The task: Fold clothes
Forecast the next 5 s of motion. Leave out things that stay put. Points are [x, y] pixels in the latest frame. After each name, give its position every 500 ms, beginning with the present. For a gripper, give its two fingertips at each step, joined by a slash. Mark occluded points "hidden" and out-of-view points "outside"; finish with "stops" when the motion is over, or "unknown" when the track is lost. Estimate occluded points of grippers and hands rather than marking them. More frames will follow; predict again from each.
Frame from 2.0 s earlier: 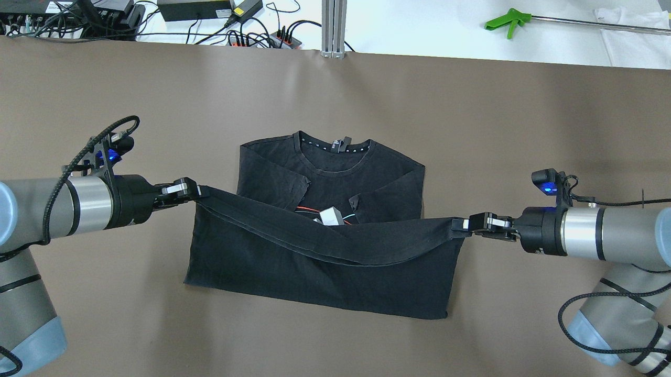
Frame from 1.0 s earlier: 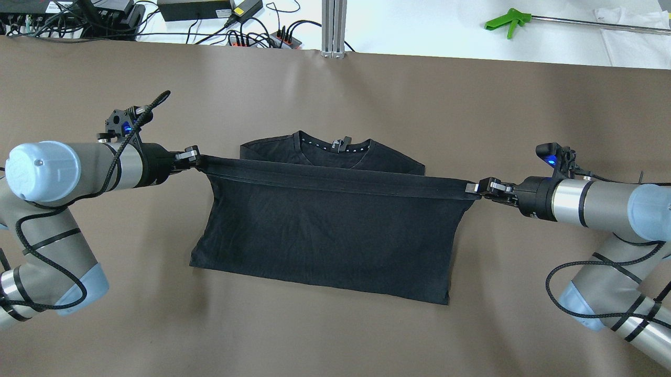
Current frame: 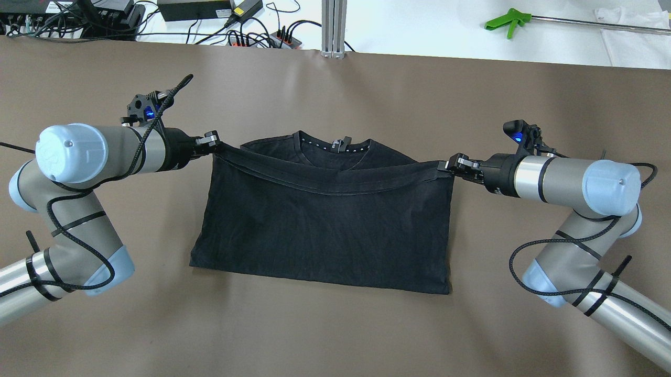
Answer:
robot's left gripper: [222, 147]/[223, 146] [223, 147]/[224, 147] [220, 145]/[221, 144] [217, 137]/[218, 137] [217, 137]/[218, 137] [216, 137]/[217, 137] [224, 135]/[226, 134] [223, 135]/[227, 133] [209, 137]/[238, 125] [210, 136]/[240, 122] [211, 134]/[242, 120]
robot's right gripper: [438, 165]/[439, 166] [435, 164]/[436, 164] [441, 160]/[442, 160] [448, 154]/[449, 154] [453, 155]/[454, 155] [452, 155]/[452, 156] [438, 149]/[439, 149] [435, 148]/[440, 151] [436, 146]/[457, 159] [438, 168]/[463, 182] [451, 200]/[474, 218]

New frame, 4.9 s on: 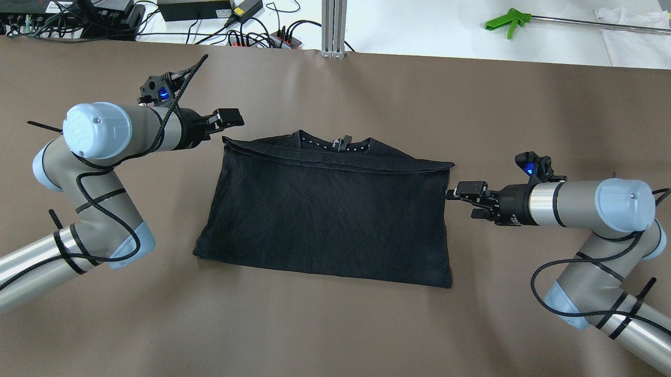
black T-shirt: [329, 210] [329, 210] [329, 210] [329, 210] [329, 210] [329, 210] [328, 211] [323, 221] [324, 252] [324, 263] [325, 264]
robot's right gripper: [448, 195]/[471, 213] [455, 228]/[479, 245] [449, 263]/[475, 278] [435, 261]/[461, 276] [430, 266]/[457, 280] [428, 271]/[446, 280] [433, 275]/[434, 276] [411, 303]/[412, 304] [386, 362]/[388, 363] [371, 376]/outside [376, 337]/[410, 354]

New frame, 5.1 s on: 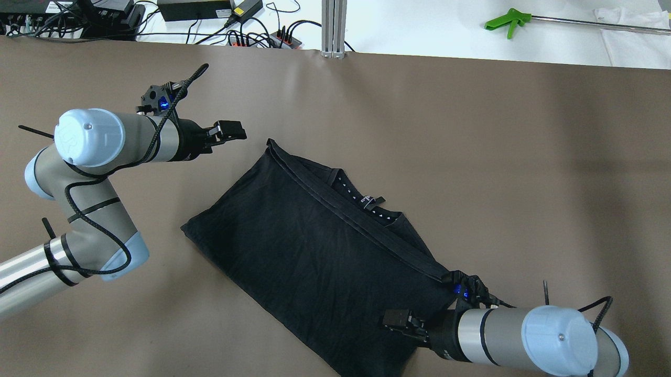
black T-shirt: [325, 264] [325, 264] [325, 264] [325, 264] [325, 264] [325, 264] [325, 264] [323, 259] [321, 251] [320, 231] [329, 220]
robot's left gripper: [213, 148]/[244, 135] [190, 182]/[222, 169] [174, 207]/[205, 197] [176, 226]/[208, 218] [173, 233]/[205, 225] [175, 236]/[207, 229] [192, 234]/[202, 232] [208, 229]/[209, 229] [210, 183]/[211, 183] [243, 132]/[244, 132] [286, 109]/[287, 108]
robot's right gripper: [380, 325]/[413, 342] [389, 290]/[422, 307] [395, 275]/[427, 291] [396, 271]/[428, 287] stops

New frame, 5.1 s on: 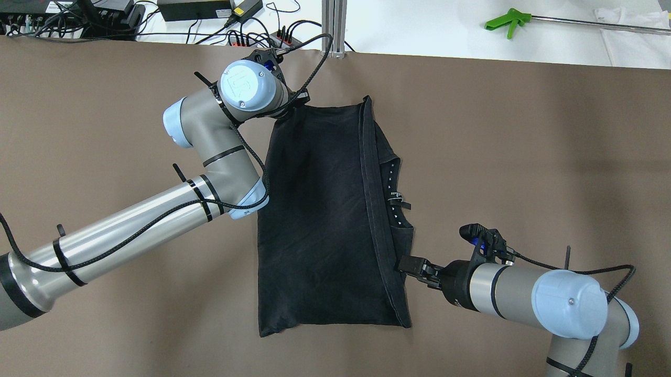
robot's left gripper: [290, 108]/[292, 107] [293, 108]/[295, 108] [301, 103]/[302, 102] [297, 101]/[306, 98] [287, 90]/[320, 80] [271, 91]/[306, 80] stops
robot's right gripper: [397, 266]/[428, 282] [397, 266]/[429, 282] [398, 266]/[429, 281] [400, 265]/[431, 280] [393, 257]/[429, 267] [394, 254]/[432, 254] [387, 283]/[424, 277] [384, 309]/[416, 302] [390, 316]/[413, 310] [390, 324]/[410, 319] [402, 321]/[403, 321]

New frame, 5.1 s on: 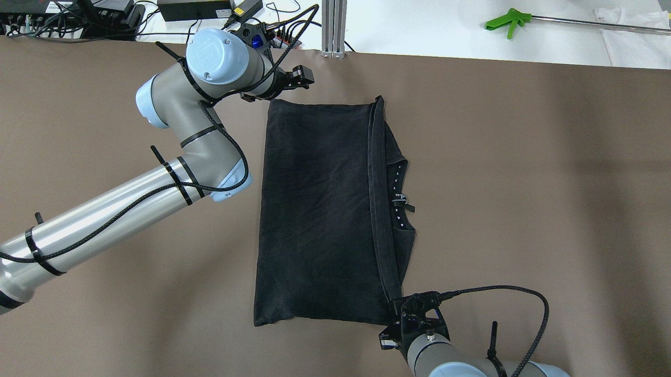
black T-shirt: [331, 213] [333, 214] [349, 229] [349, 231] [348, 229] [349, 225] [351, 227] [353, 230] [354, 234] [355, 237] [355, 241]
robot's right gripper: [402, 321]/[403, 320] [414, 316]/[415, 316] [439, 332]/[440, 332] [415, 343]/[416, 343] [428, 313]/[429, 314] [442, 303]/[442, 304] [442, 309]/[443, 309] [447, 329]/[448, 329] [447, 349]/[447, 349] [444, 358]/[445, 359] [429, 321]/[460, 336]

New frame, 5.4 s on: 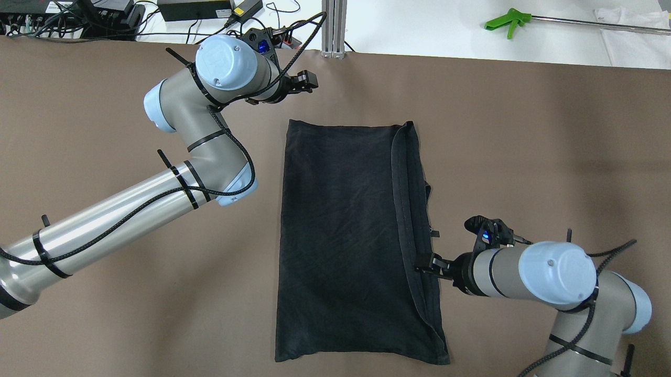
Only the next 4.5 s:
black T-shirt: [355, 243] [355, 243] [355, 243] [355, 243] [355, 243] [355, 243] [356, 242] [369, 227] stops
robot's right gripper: [418, 268]/[453, 282] [409, 204]/[445, 209] [385, 167]/[419, 172] [382, 142]/[414, 147] [383, 137]/[409, 139] [398, 131]/[401, 131] [414, 130]/[414, 130] [434, 117]/[435, 117] [429, 124]/[450, 121] [422, 141]/[456, 138]

